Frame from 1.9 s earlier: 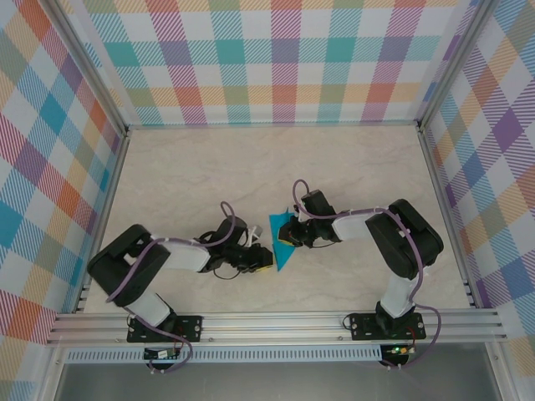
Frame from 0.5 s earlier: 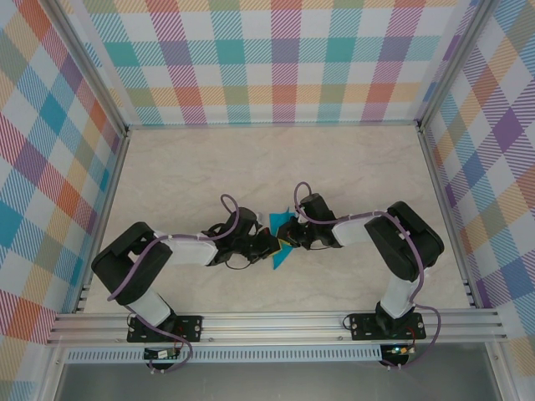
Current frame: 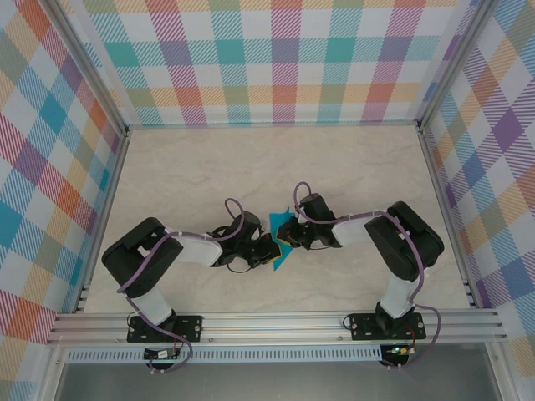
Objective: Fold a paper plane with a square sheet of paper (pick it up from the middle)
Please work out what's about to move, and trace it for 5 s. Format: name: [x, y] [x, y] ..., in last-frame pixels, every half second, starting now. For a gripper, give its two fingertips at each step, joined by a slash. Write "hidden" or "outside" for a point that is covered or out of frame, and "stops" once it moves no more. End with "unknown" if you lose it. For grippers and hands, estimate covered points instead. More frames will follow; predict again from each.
robot's left gripper: [281, 255]/[281, 255] [282, 260]/[282, 260] [273, 263]/[273, 263] [279, 255]/[279, 255] [279, 261]/[279, 261] [273, 261]/[273, 261] [268, 259]/[273, 258] [269, 259]/[274, 258] [270, 260]/[271, 260] [263, 260]/[266, 260] [280, 259]/[282, 258]

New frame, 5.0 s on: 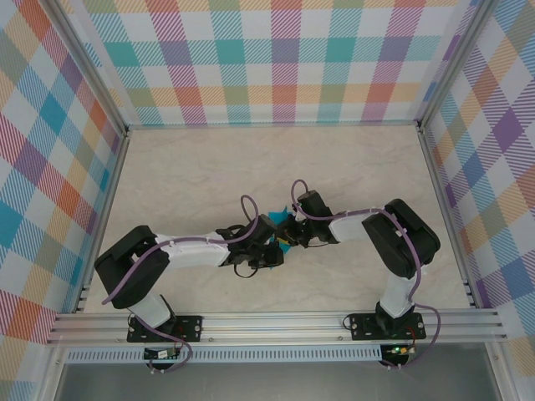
robot's left gripper: [278, 260]/[281, 260] [272, 264]/[274, 264] [271, 259]/[273, 259] [275, 258]/[277, 257] [261, 263]/[263, 262] [275, 248]/[276, 247] [275, 249]/[275, 249] stops
robot's right gripper: [275, 238]/[277, 239] [275, 238]/[277, 239] [274, 238]/[276, 239] [274, 238]/[276, 239] [273, 237]/[275, 239] [273, 237]/[275, 238] [273, 237]/[275, 238] [274, 236]/[276, 238] [275, 229]/[275, 229] [275, 236]/[276, 236] [283, 225]/[284, 226]

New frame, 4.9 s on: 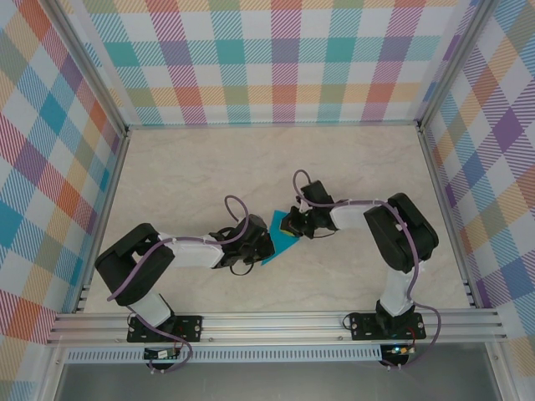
robot's right gripper: [282, 229]/[283, 229] [293, 215]/[294, 216] [300, 204]/[301, 205] [283, 212]/[285, 213] [283, 225]/[284, 226] [298, 206]/[299, 208] [280, 216]/[281, 217] [281, 229]/[282, 229] stops

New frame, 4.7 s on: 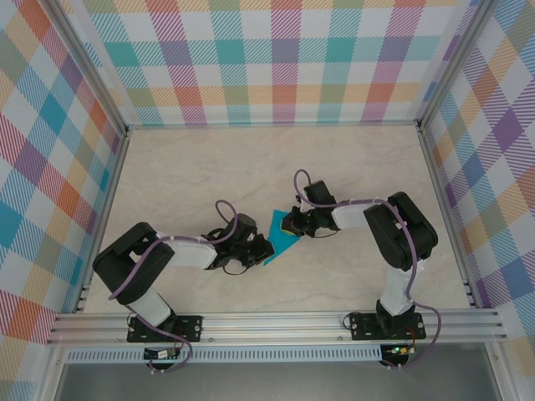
blue folded paper: [283, 232] [283, 232] [283, 232] [283, 232] [283, 232] [280, 236] [279, 241] [278, 246] stops
robot's left gripper: [271, 253]/[273, 252] [262, 260]/[263, 259] [271, 252]/[273, 251] [265, 261]/[267, 260] [256, 264]/[258, 262] [256, 253]/[259, 251] [249, 251]/[253, 249] [259, 250]/[262, 249] [267, 242]/[269, 241] stops
robot's right gripper: [281, 229]/[282, 230] [281, 229]/[282, 230] [281, 229]/[282, 230] [281, 229]/[282, 230] [281, 229]/[282, 230] [278, 232]/[279, 233] [274, 242]/[276, 242] [274, 242]/[276, 242] [274, 242]/[276, 242] [277, 239]/[282, 240] [289, 241]/[298, 245]

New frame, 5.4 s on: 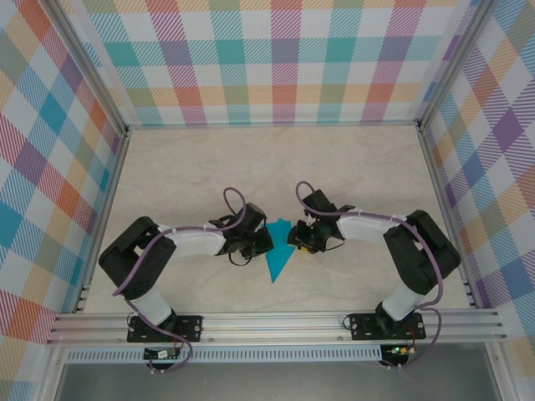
blue folded paper: [278, 246] [277, 245] [275, 246] [275, 246] [275, 246] [274, 246] [273, 246] [273, 246] [273, 246] [286, 242] [307, 237]
robot's left gripper: [269, 247]/[270, 246] [269, 247]/[270, 246] [265, 249]/[267, 248] [265, 249]/[266, 248] [265, 249]/[266, 248] [265, 249]/[266, 248] [265, 249]/[266, 248] [265, 249]/[266, 248] [265, 249]/[266, 248] [264, 249]/[266, 248] [247, 236]/[253, 233]
robot's right gripper: [289, 244]/[297, 248] [283, 241]/[290, 245] [282, 239]/[291, 244] [278, 237]/[288, 241] [283, 237]/[293, 240] [280, 238]/[289, 242] [271, 237]/[280, 241] [273, 241]/[280, 245] [272, 242]/[277, 245] [271, 242]/[273, 243] [286, 221]/[287, 221]

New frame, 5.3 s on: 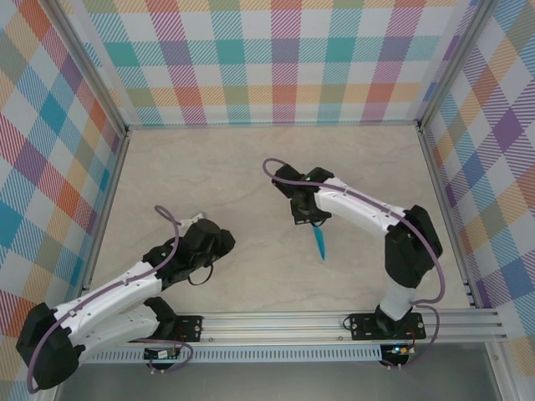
blue folded paper: [318, 234] [293, 244] [278, 247] stops
robot's left gripper: [221, 243]/[230, 237] [200, 250]/[209, 243] [200, 251]/[210, 244] [228, 250]/[240, 244] [244, 247]/[255, 241] [249, 248]/[261, 241] [255, 245]/[265, 238] stops
robot's right gripper: [312, 215]/[313, 215] [287, 234]/[290, 233] [259, 243]/[278, 238] [286, 244]/[290, 245] [279, 251]/[280, 252] [284, 256]/[285, 257] [285, 256]/[286, 257] [286, 250]/[287, 251] [288, 255]/[289, 256] [289, 255]/[289, 255] [291, 250]/[291, 251]

